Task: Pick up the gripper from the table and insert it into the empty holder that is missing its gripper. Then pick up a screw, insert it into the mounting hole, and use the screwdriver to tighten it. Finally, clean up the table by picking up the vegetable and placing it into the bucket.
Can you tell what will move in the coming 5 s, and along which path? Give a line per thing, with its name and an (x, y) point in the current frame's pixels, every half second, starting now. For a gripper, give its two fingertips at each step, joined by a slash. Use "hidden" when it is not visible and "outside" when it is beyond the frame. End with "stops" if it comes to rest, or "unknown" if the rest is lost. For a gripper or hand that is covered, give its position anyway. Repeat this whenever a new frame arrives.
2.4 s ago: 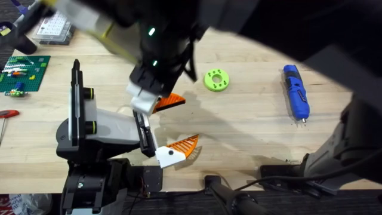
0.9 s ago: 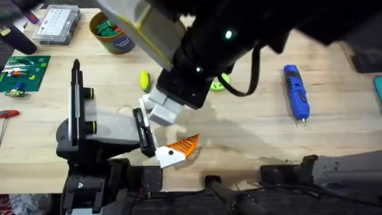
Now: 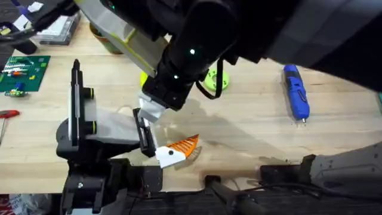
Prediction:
robot's right gripper: (151, 108)/(166, 84) (152, 106)/(164, 86) (153, 105)/(163, 90) (154, 104)/(163, 91) stops

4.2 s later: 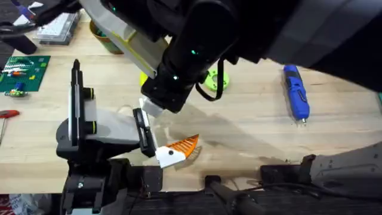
robot's right gripper: (155, 105)/(162, 94) (154, 104)/(162, 94) (154, 105)/(161, 95) (157, 101)/(159, 99) (158, 100)/(158, 100) (158, 98)/(158, 98) (161, 95)/(161, 95) (157, 93)/(157, 93) (152, 96)/(152, 96) stops

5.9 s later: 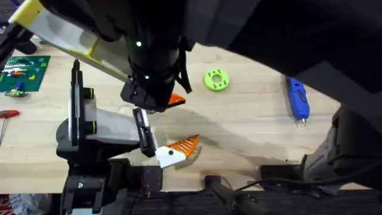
robot's left gripper: (186, 103)/(198, 136) (186, 103)/(198, 136) (186, 103)/(198, 136) (186, 103)/(198, 136) (186, 103)/(198, 136) (186, 103)/(198, 136) (186, 103)/(198, 136) (186, 103)/(198, 136) (185, 103)/(198, 135) (184, 101)/(198, 132) (190, 115)/(190, 115)
robot's right gripper: (153, 99)/(153, 99) (154, 99)/(154, 99) (155, 98)/(155, 98) (155, 99)/(155, 99) (155, 99)/(155, 99) (155, 100)/(155, 100) (153, 115)/(165, 81) (153, 115)/(165, 78) (150, 102)/(171, 62) (161, 97)/(189, 62) (164, 104)/(192, 73)

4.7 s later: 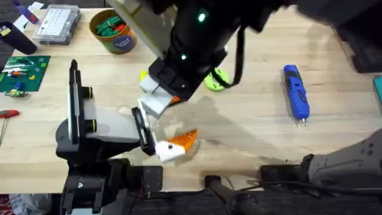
blue electric screwdriver: (297, 93) (297, 93) (297, 93) (297, 93) (297, 93) (297, 93) (296, 94) (294, 96) (297, 96) (299, 95) (296, 76)
robot's left gripper: (184, 102)/(197, 131) (190, 115)/(190, 115) stops
robot's right gripper: (162, 104)/(189, 72) (174, 104)/(204, 72) (234, 82)/(270, 65) (252, 76)/(290, 62) (296, 72)/(337, 71) (297, 72)/(331, 74) (279, 82)/(302, 84) (278, 87)/(301, 88) (278, 88)/(301, 89) (279, 89)/(301, 90) (292, 90)/(292, 90)

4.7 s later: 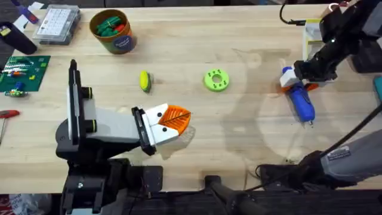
blue electric screwdriver: (299, 95) (295, 64) (290, 33) (286, 2) hidden hidden hidden hidden (151, 23) (150, 28) (148, 36)
robot's right gripper: (285, 90)/(299, 90) (290, 90)/(290, 90) (303, 33)/(303, 33) outside outside outside outside outside outside outside (120, 39)/(120, 39)

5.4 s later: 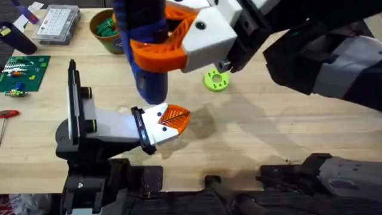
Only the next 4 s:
blue electric screwdriver: (145, 43) (145, 44) (146, 49) (146, 54) (144, 56) (143, 58) (142, 60) stops
robot's right gripper: (122, 42)/(122, 42) (123, 44)/(123, 44) (134, 64)/(134, 64) (130, 75)/(130, 75) (129, 73)/(129, 73) (129, 74)/(129, 74) (129, 75)/(129, 75) stops

